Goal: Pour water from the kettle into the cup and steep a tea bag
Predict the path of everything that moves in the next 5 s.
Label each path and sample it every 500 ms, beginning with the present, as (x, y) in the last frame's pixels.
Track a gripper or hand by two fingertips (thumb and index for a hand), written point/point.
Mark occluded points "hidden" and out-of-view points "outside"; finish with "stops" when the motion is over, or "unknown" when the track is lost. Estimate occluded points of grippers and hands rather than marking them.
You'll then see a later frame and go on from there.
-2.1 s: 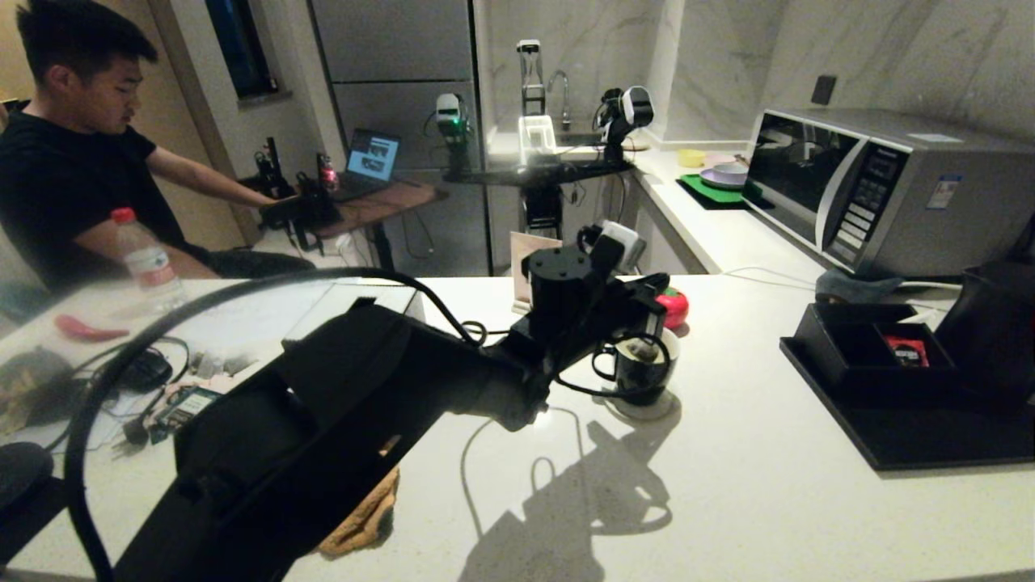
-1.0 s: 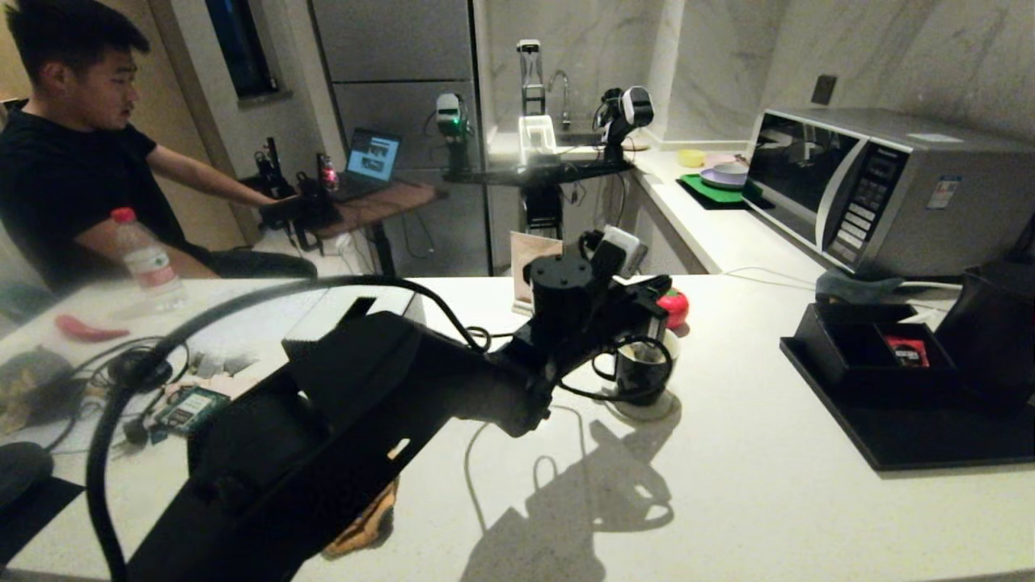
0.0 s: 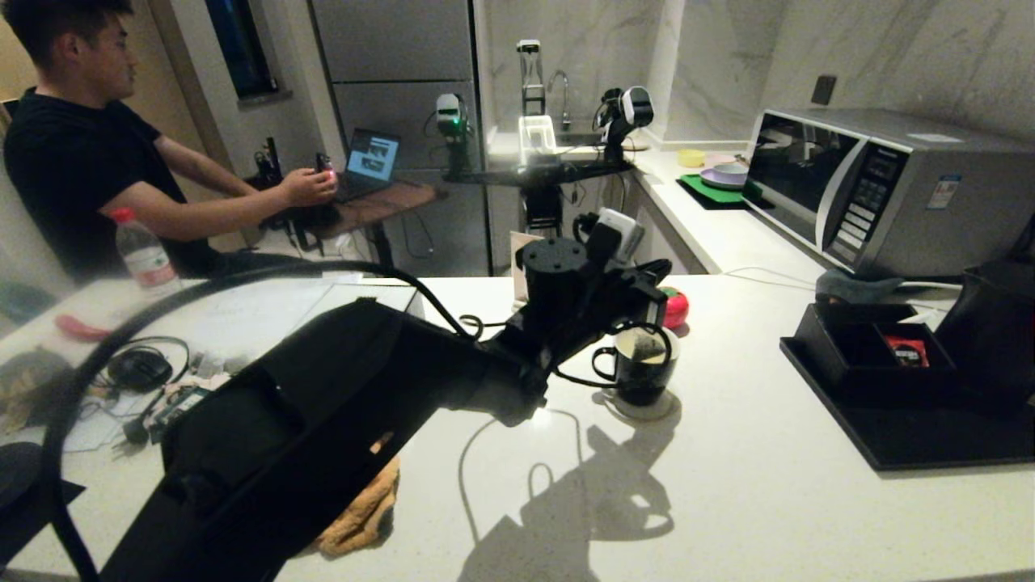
tea bag: (645, 348) hidden hidden (645, 336) (641, 311) (643, 309) (646, 328) (644, 340) stops
hand on the right: (325, 173)/(336, 175) (327, 166)/(339, 169) (328, 163)/(340, 167) (328, 163)/(340, 167) (328, 163)/(340, 167) (328, 163)/(340, 167) (328, 162)/(339, 165) (332, 143)/(343, 145) (344, 111)/(357, 111) (355, 122)/(366, 117) (366, 133)/(375, 122)
robot's left gripper: (664, 262)/(666, 263) (662, 289)/(664, 290) (662, 293)/(663, 294) (667, 247)/(668, 247) (661, 212)/(663, 212) (659, 216)/(660, 217) (661, 241)/(662, 242) (658, 263)/(660, 264) (658, 281)/(659, 281) (660, 292)/(661, 293) (661, 281)/(663, 282)

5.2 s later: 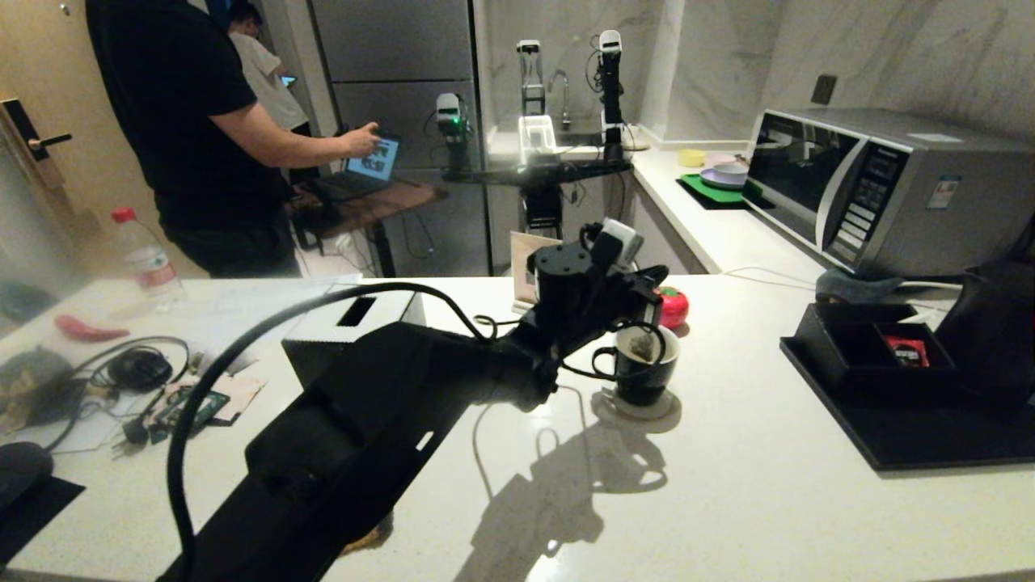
tea bag: (644, 346) (631, 323) (640, 312) (622, 289) (608, 273) (568, 259) (527, 265) (439, 247) (418, 275) (390, 302) (349, 301)
hand on the left: (306, 194)/(317, 200) outside (301, 131)/(310, 137) (301, 129)/(312, 136) (301, 129)/(312, 136) (301, 131)/(310, 137) outside outside outside outside (325, 158)/(335, 142)
hand on the right: (370, 137)/(378, 124) (378, 149)/(387, 140) (380, 158)/(390, 150) (383, 161)/(394, 155) (385, 163)/(396, 157) (378, 155)/(388, 147) outside outside (367, 145)/(382, 138) (374, 155)/(386, 149) (374, 158)/(385, 154)
robot's left gripper: (660, 267)/(662, 268) (655, 234)/(657, 235) (653, 221)/(655, 222) (642, 199)/(643, 200) (630, 187)/(632, 187) (584, 170)/(586, 170) (525, 160)/(526, 161) (452, 141)/(454, 142) (426, 187)/(427, 188) (382, 209)/(384, 209) (341, 206)/(343, 207)

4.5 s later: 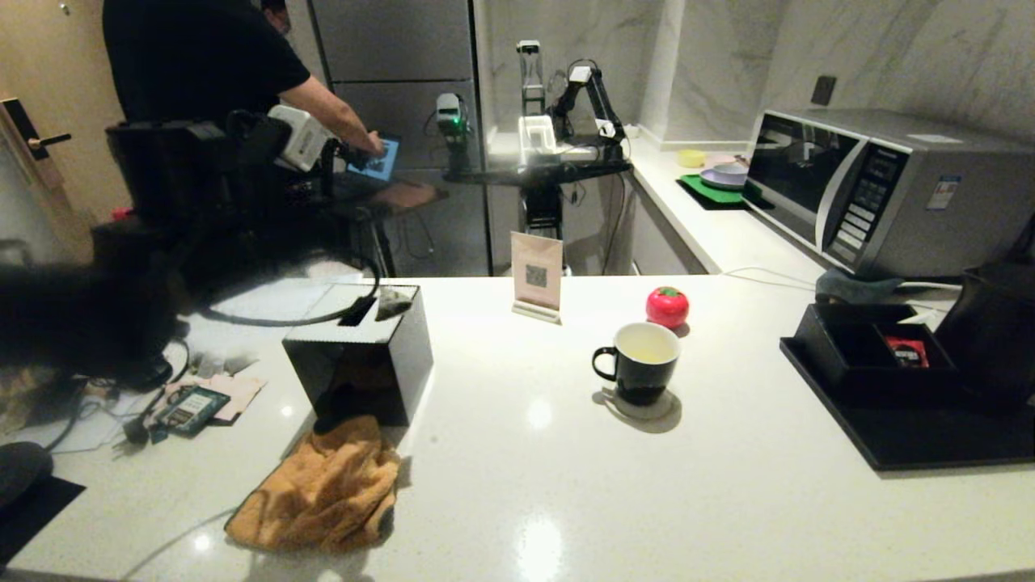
tea bag: (393, 302) (352, 301) (349, 311) (349, 312) (349, 313) (347, 317) (345, 315) (345, 314) stops
hand on the left: outside (325, 158)/(335, 142) (324, 158)/(334, 143) (319, 154)/(332, 136) (307, 145)/(315, 131) outside (316, 133)/(332, 130) (323, 137)/(339, 132) (330, 141)/(346, 134) stops
hand on the right: (374, 155)/(386, 149) (374, 158)/(385, 153) (375, 158)/(386, 152) (371, 143)/(379, 126) (371, 124)/(377, 107) (380, 118)/(386, 101) (387, 125)/(397, 112) (393, 131)/(405, 118) (398, 137)/(412, 123) stops
robot's left gripper: (386, 209)/(388, 210) (342, 206)/(344, 206) (338, 231)/(339, 231) (332, 241)/(333, 242) (319, 242)/(321, 242) (333, 257)/(334, 257) (343, 252)/(344, 252) (348, 237)/(349, 237) (353, 239)/(355, 240) (365, 228)/(367, 229) (378, 233)/(379, 234)

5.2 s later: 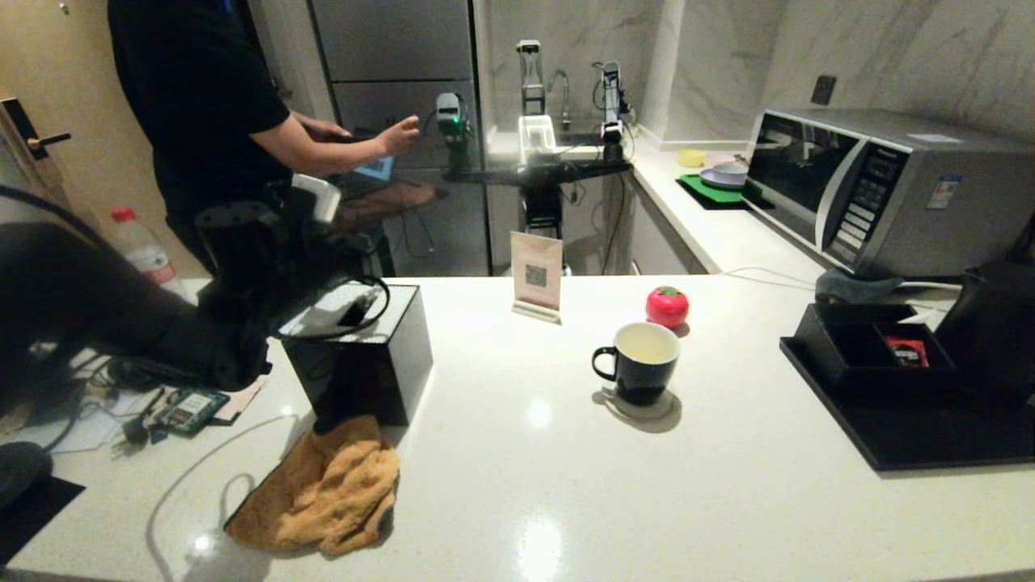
hand on the left: (335, 139)/(353, 134) (338, 141)/(356, 136) (339, 141)/(357, 136) (340, 141)/(357, 136) (338, 141)/(356, 136) (334, 140)/(352, 136) (328, 137)/(344, 132) (316, 134)/(331, 130) outside outside outside
hand on the right: (404, 133)/(417, 118) (407, 134)/(420, 120) (409, 134)/(422, 120) (409, 134)/(422, 120) (408, 132)/(421, 118) (404, 127)/(417, 113) (398, 120)/(407, 106) (387, 114)/(394, 99) (375, 109)/(382, 95) (361, 104)/(364, 89) (349, 113)/(354, 103)
robot's left gripper: (376, 228)/(378, 229) (374, 221)/(376, 221) (378, 245)/(379, 246) (371, 249)/(386, 253) (347, 241)/(391, 251) (325, 237)/(381, 248) (323, 238)/(383, 249) (334, 232)/(366, 238) (328, 201)/(330, 201) (295, 208)/(297, 208) (191, 308)/(194, 308)

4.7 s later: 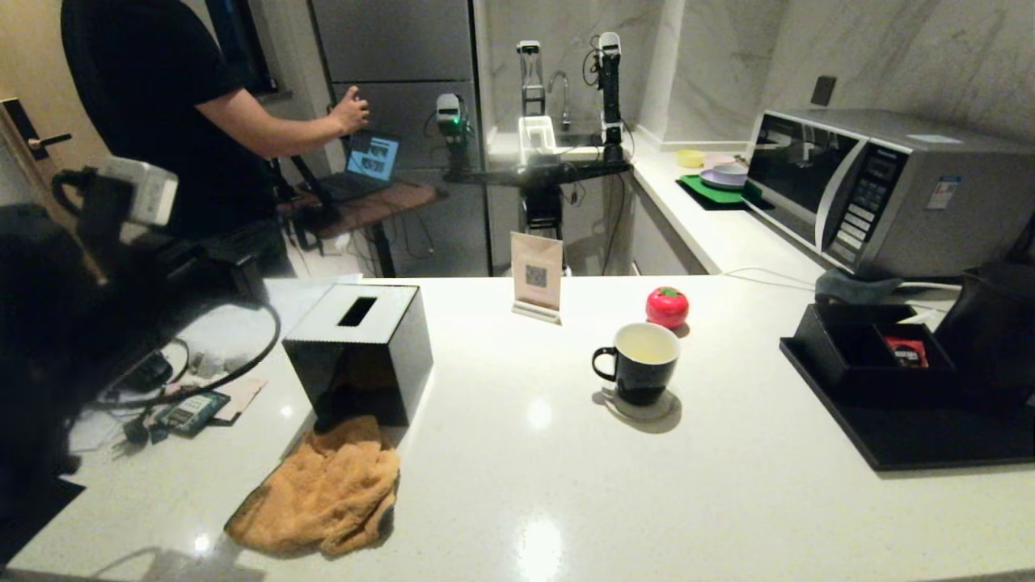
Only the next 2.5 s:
hand on the right: (356, 102)/(357, 87) (345, 119)/(352, 112) (335, 136)/(346, 136) (332, 151)/(344, 157) stops
robot's left gripper: (270, 227)/(272, 228) (159, 380)/(162, 380) outside outside stops

